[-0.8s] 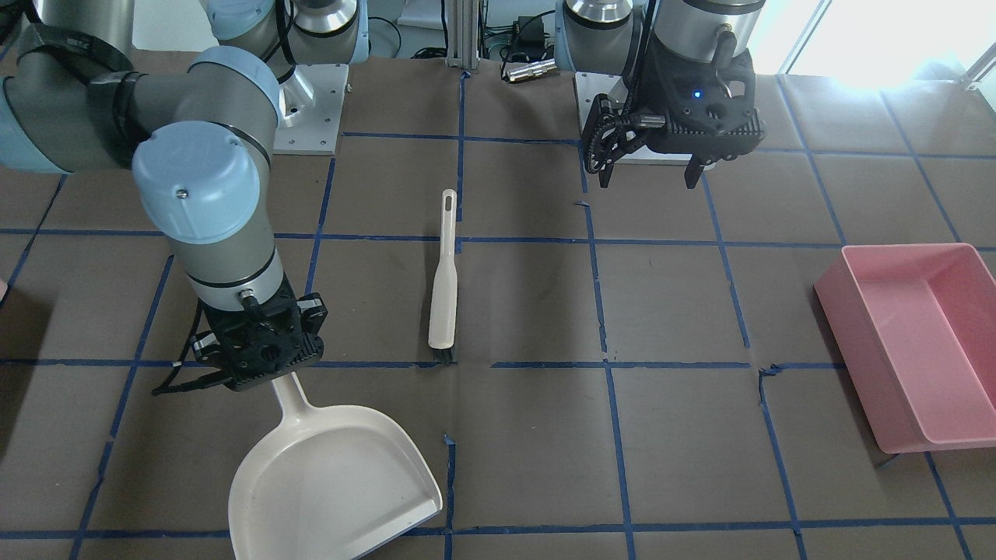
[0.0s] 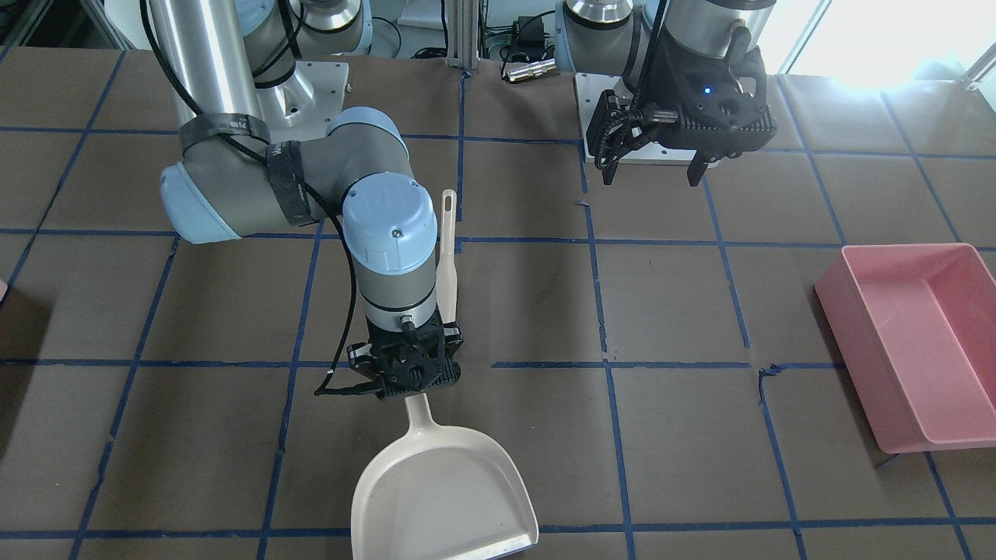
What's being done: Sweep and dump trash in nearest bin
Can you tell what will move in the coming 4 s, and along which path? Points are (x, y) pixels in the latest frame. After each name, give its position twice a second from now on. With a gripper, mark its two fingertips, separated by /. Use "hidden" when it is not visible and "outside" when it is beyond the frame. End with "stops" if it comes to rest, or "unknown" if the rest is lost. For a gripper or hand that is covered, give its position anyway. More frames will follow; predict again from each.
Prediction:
white dustpan: (440, 484) (449, 484) (459, 484) stops
robot's right gripper: (420, 375)/(398, 380) (451, 380)/(429, 384) (452, 379)/(431, 383) (455, 380)/(419, 385) (412, 371)/(362, 376) (341, 304)/(276, 309) (310, 241)/(229, 246) (291, 216)/(208, 222) (287, 207)/(203, 213)

